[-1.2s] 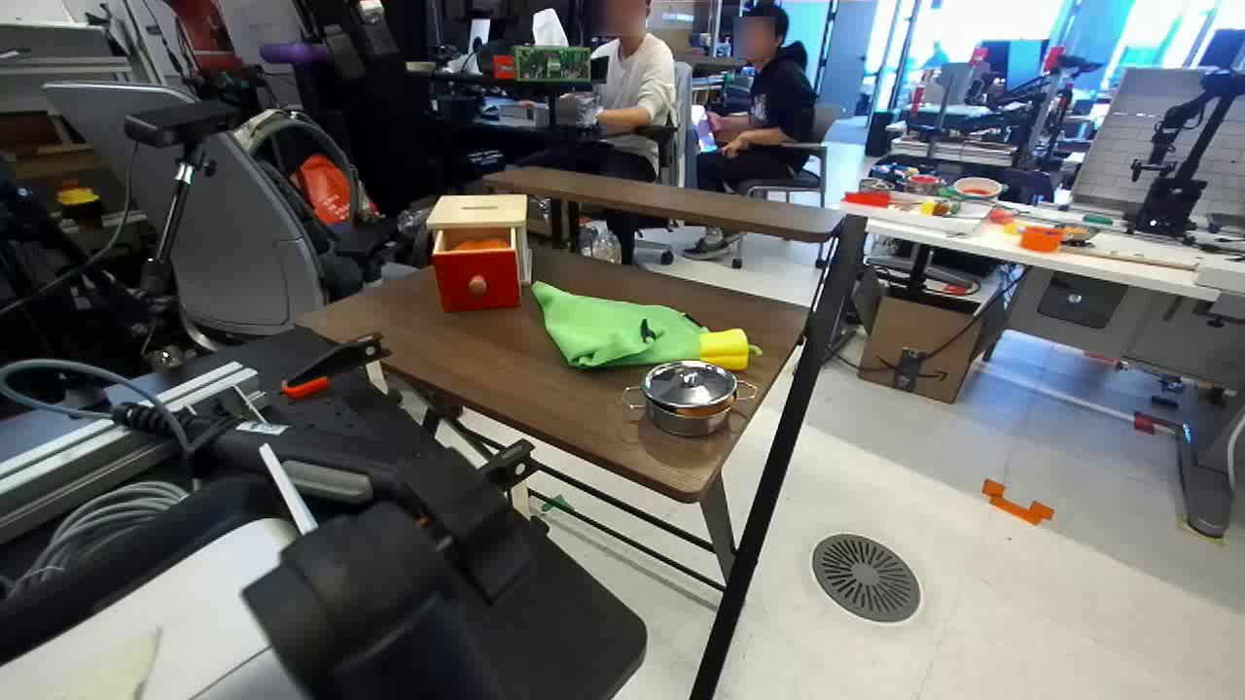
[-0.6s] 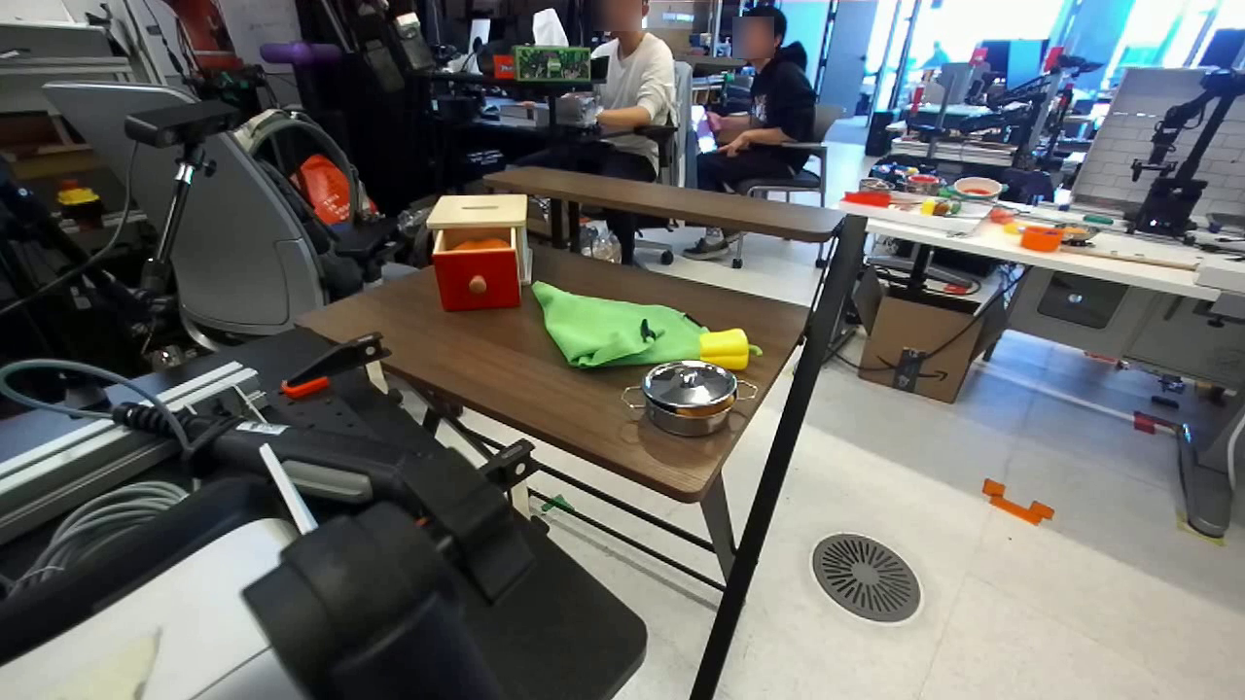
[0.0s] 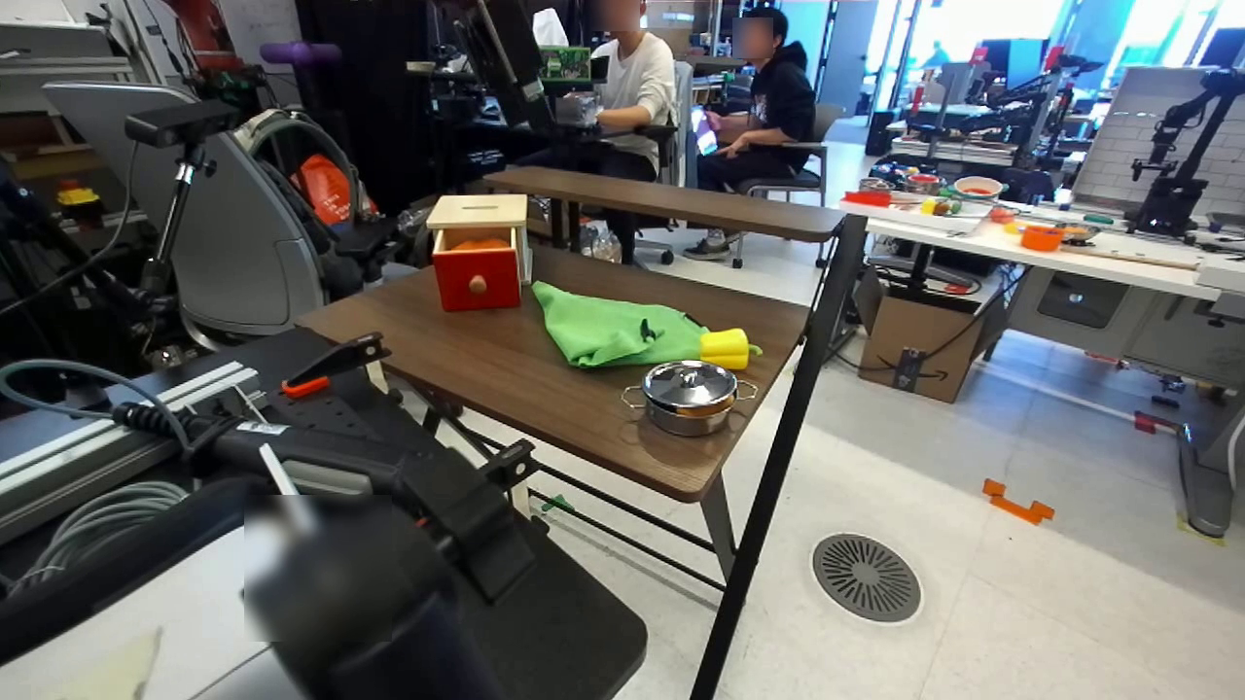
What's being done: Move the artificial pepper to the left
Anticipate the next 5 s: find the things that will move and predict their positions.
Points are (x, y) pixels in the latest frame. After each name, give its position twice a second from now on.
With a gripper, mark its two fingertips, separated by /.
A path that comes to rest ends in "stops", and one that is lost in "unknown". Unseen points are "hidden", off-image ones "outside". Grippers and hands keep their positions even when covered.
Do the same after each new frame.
yellow toy bell pepper: (726, 350) (726, 350) (726, 350) (726, 350) (726, 350) (727, 353) (729, 349) (687, 285) (580, 251) (533, 273) (511, 310)
gripper: (544, 125)/(520, 123) (650, 183)/(631, 168) (694, 273)/(681, 249) (695, 324)/(689, 296) (721, 351)/(715, 321) (733, 369)/(729, 348) (736, 367)/(733, 351) (704, 295)/(699, 281) (587, 251)/(579, 241) (506, 284)/(497, 273) (481, 326)/(471, 315)

